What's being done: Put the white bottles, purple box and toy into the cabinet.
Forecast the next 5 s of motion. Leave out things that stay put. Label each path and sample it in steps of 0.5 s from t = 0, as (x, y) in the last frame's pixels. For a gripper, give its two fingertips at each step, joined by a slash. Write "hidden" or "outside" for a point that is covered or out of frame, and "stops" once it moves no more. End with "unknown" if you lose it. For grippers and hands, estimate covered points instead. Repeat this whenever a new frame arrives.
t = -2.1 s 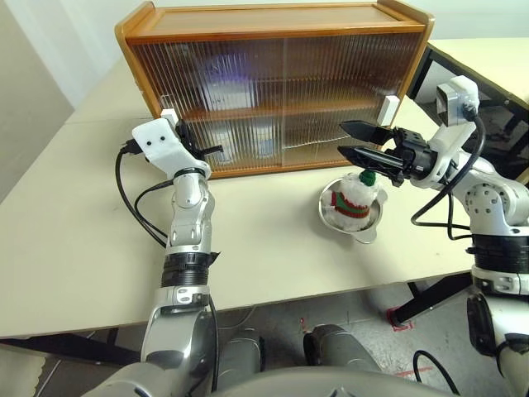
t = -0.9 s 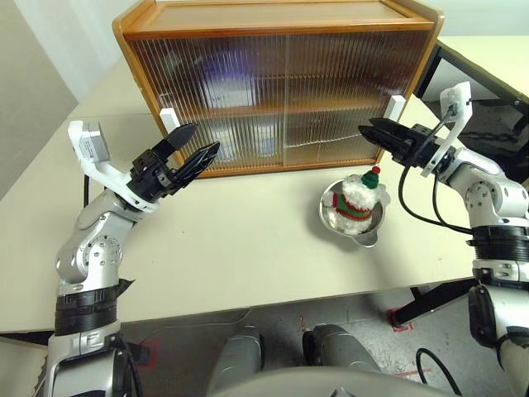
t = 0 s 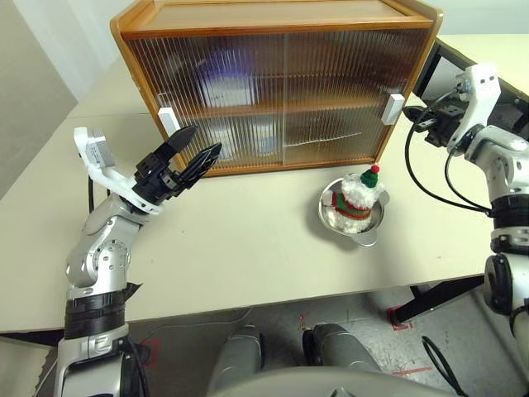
ribbed glass sliding door with white handle: (345, 95) (341, 94) (305, 95) (269, 96) (236, 97) stops
right gripper: (403, 110)/(404, 107) (398, 110)/(400, 107) (360, 113)/(362, 109) (328, 114)/(329, 110) (297, 115)/(298, 111) (327, 118)/(333, 111) (361, 131)/(370, 118) (369, 183)/(379, 165) (371, 207)/(384, 189) (365, 217)/(375, 198) (350, 210)/(362, 192)

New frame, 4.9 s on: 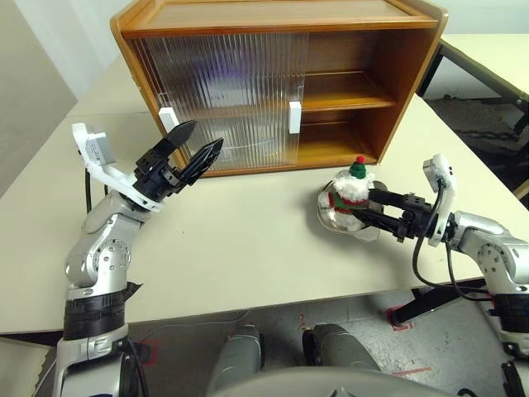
white plush toy with green hat and sweater: (348, 198) (347, 199) (345, 199) (355, 198) (360, 146) (357, 103) (350, 85) (342, 76) (341, 70) (337, 67) (334, 65)
right gripper: (350, 211)/(362, 192) (351, 207)/(360, 194) (356, 203)/(360, 197) (367, 198)/(371, 193) (373, 149)/(378, 143) (371, 107)/(375, 102) (362, 87)/(366, 82) (353, 77)/(357, 72) (351, 71)/(355, 66) (343, 72)/(355, 63) (350, 74)/(369, 61)

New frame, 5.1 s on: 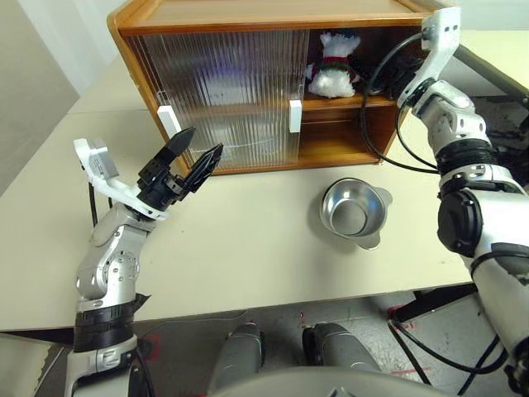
steel bowl with tab handles: (353, 208) (353, 208) (353, 208) (353, 208) (354, 209) (357, 212) (357, 212) (356, 203) (350, 184) (344, 166) (347, 146)
right gripper: (352, 74)/(372, 60) (365, 114)/(383, 103) (383, 167)/(391, 159) (400, 183)/(397, 170) (392, 197)/(391, 178) (387, 206)/(384, 185) (385, 196)/(385, 191) (384, 182)/(385, 177) (381, 160)/(383, 155) (378, 147)/(380, 143) (381, 137)/(383, 132)

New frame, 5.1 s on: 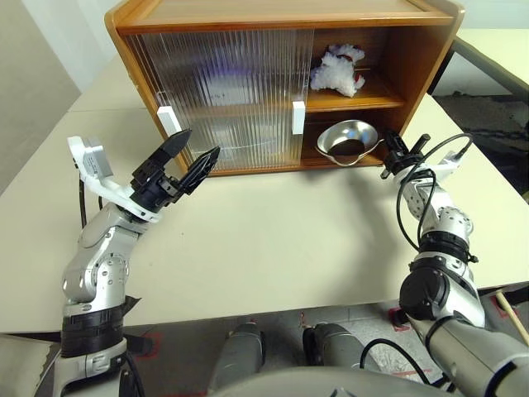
ribbed glass sliding door with white handle: (236, 97) (236, 97) (236, 97) (236, 97) (236, 97) (236, 97) (236, 97) (237, 96) (260, 95) (309, 94) (347, 93)
steel bowl with tab handles: (348, 142) (342, 143) (336, 139) (331, 137) stops
right gripper: (382, 135)/(384, 130) (374, 143)/(378, 138) (368, 143)/(374, 130) (362, 144)/(372, 120) (360, 149)/(369, 133) (333, 159)/(340, 152) (275, 158)/(288, 147) (271, 128)/(275, 127) (302, 117)/(306, 116) (350, 115)/(354, 114) (381, 115)/(388, 114)

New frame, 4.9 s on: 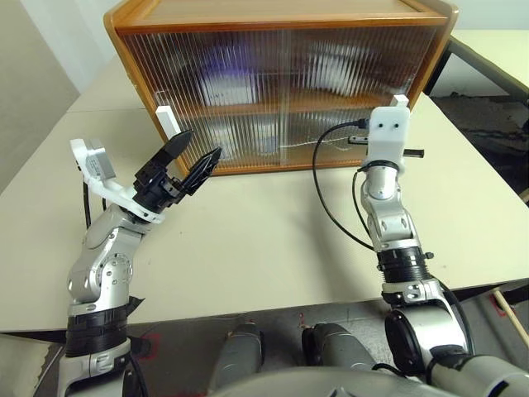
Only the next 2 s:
left gripper: (193, 131)/(222, 147) (195, 128)/(224, 146) (196, 131)/(223, 149) (141, 183)/(176, 187) (117, 236)/(160, 227)
right gripper: (385, 113)/(389, 112) (365, 122)/(383, 119) (330, 146)/(358, 135) (380, 171)/(409, 165) (379, 193)/(412, 188)

